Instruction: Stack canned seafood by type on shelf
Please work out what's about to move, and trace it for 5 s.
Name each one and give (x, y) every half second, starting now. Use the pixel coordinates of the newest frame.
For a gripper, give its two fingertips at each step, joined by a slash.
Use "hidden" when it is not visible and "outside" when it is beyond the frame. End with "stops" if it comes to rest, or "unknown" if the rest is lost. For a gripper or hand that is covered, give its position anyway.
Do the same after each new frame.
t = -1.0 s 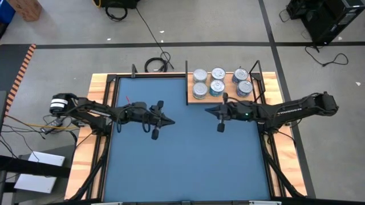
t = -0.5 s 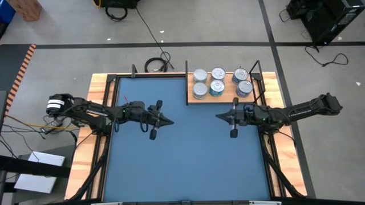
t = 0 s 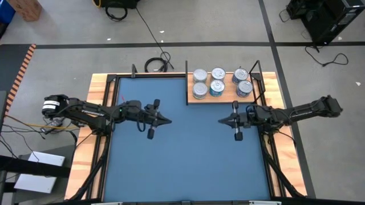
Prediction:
robot's left gripper: (171, 122)/(171, 122) (166, 121)/(166, 121) (160, 121)/(160, 121) (151, 120)/(151, 120) (146, 120)/(146, 120) (139, 116)/(139, 116) (141, 117)/(141, 117) (143, 120)/(143, 120) (143, 116)/(143, 116) stops
robot's right gripper: (218, 121)/(218, 121) (221, 122)/(221, 122) (224, 118)/(224, 118) (226, 118)/(226, 118) (225, 119)/(225, 118) (227, 117)/(227, 117) (228, 116)/(228, 116) (227, 114)/(227, 114) (227, 111)/(227, 110) (228, 107)/(228, 107) (228, 107)/(228, 106)

